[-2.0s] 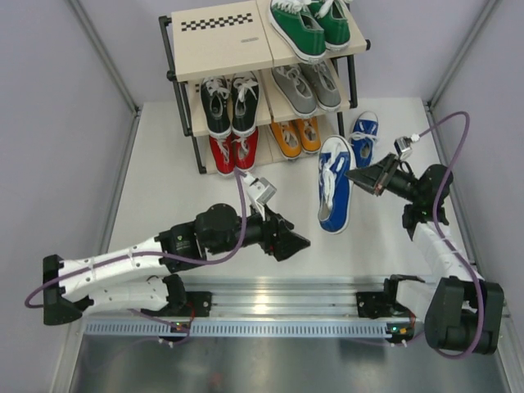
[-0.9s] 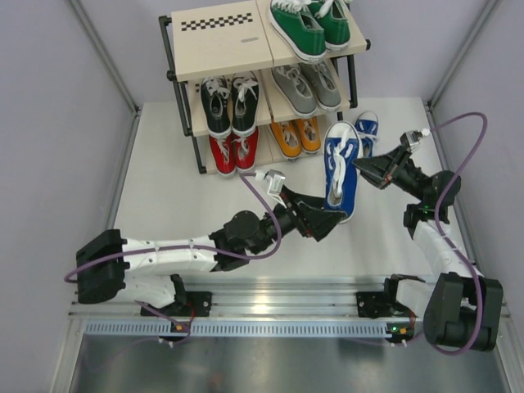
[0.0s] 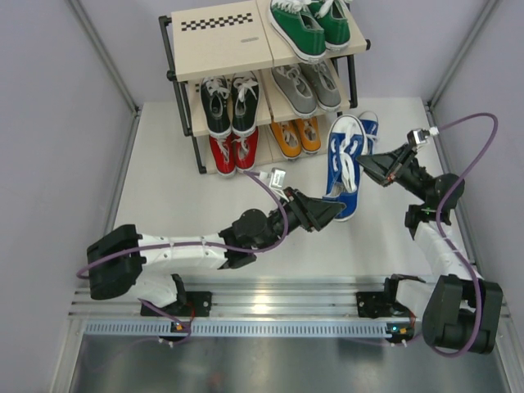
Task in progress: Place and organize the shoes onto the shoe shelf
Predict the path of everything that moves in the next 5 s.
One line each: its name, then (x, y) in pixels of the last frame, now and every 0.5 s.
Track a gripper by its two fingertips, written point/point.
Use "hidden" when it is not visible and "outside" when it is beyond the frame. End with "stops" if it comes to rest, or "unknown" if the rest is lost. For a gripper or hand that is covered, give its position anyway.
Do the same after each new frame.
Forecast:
blue sneaker with white laces: (346, 167) (343, 170) (343, 169) (344, 168) (320, 152) (281, 104) (242, 39) (245, 21) (240, 20) (232, 27) (231, 32)
robot's left gripper: (336, 201)/(344, 203) (332, 205)/(340, 207) (333, 207)/(345, 207) (336, 206)/(340, 205) (309, 195)/(315, 194) (288, 162)/(295, 162) (248, 73)/(255, 67) (252, 61)/(258, 53) (246, 55)/(251, 45) (234, 56)/(245, 28) (235, 61)/(246, 30)
robot's right gripper: (355, 157)/(355, 158) (354, 162)/(354, 162) (355, 158)/(354, 159) (356, 158)/(355, 158) (353, 162)/(354, 161) (352, 183)/(361, 168) (352, 194)/(362, 176) (352, 200)/(362, 180) stops

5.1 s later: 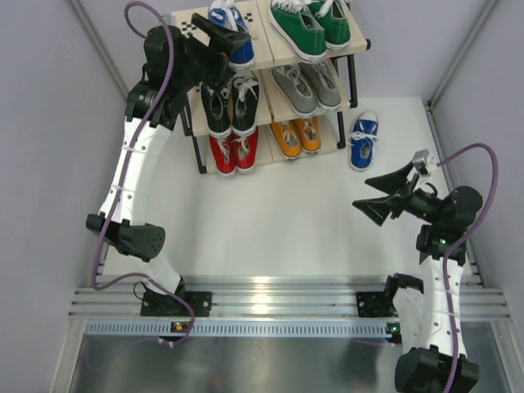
blue sneaker with white laces: (363, 141) (363, 141) (363, 141) (363, 141) (363, 141) (363, 141) (369, 148) (375, 166) (362, 177) (352, 180) (351, 177)
robot's left gripper: (236, 67)/(246, 36) (236, 74)/(245, 42) (234, 88)/(246, 58) (210, 160)/(228, 151) (199, 210)/(217, 210) (204, 223)/(220, 221) (216, 231)/(228, 225) (228, 225)/(238, 219) (281, 230)/(298, 235) (336, 220)/(358, 230) (351, 211)/(367, 218)
robot's right gripper: (354, 200)/(366, 180) (355, 199)/(368, 180) (356, 200)/(369, 180) (365, 182)/(379, 163) (371, 153)/(394, 155) (363, 141)/(379, 145) (369, 151)/(370, 151) (383, 169)/(384, 170) (368, 186)/(369, 186) (358, 189)/(358, 189) (357, 189)/(357, 189)

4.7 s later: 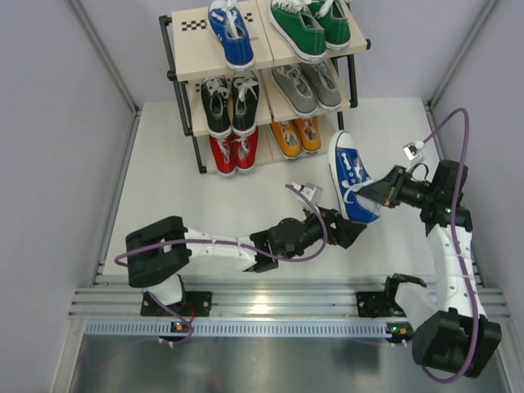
blue sneaker with white laces: (352, 179) (350, 176) (333, 182) (322, 197) (318, 200) (326, 212) (327, 209) (328, 202) (329, 197) (330, 194) (325, 193)
robot's left gripper: (343, 214)/(365, 223) (350, 208)/(355, 210) (328, 213)/(333, 214) (315, 236)/(317, 238) (313, 240)/(315, 242) (317, 253)/(317, 256) (313, 248)/(315, 252) (309, 235)/(313, 248) (306, 234)/(309, 252) (315, 229)/(321, 244) (312, 229)/(315, 233)
robot's right gripper: (357, 190)/(357, 190) (357, 187)/(358, 187) (350, 199)/(357, 193) (341, 207)/(346, 195) (327, 197)/(328, 190) (324, 195)/(324, 185) (325, 188)/(324, 185) (329, 178)/(329, 177) (331, 172)/(331, 173) stops

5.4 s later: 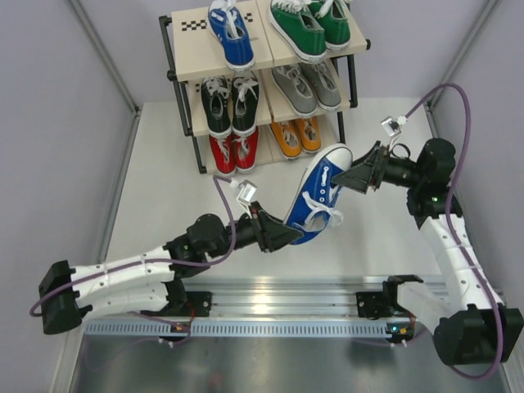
blue sneaker with white laces: (318, 194) (274, 149) (220, 58) (191, 10) (193, 24) (196, 38) (198, 45) stops
robot's left gripper: (299, 228)/(303, 231) (266, 206)/(269, 210) (224, 108)/(229, 107) (202, 51)/(208, 44) (196, 58)/(196, 49) (207, 68)/(206, 58) (209, 72)/(209, 62) (214, 74)/(211, 51) (214, 83)/(212, 50) (215, 86)/(213, 54) (215, 87)/(214, 57)
robot's right gripper: (333, 177)/(338, 170) (355, 184)/(365, 166) (359, 193)/(370, 177) stops

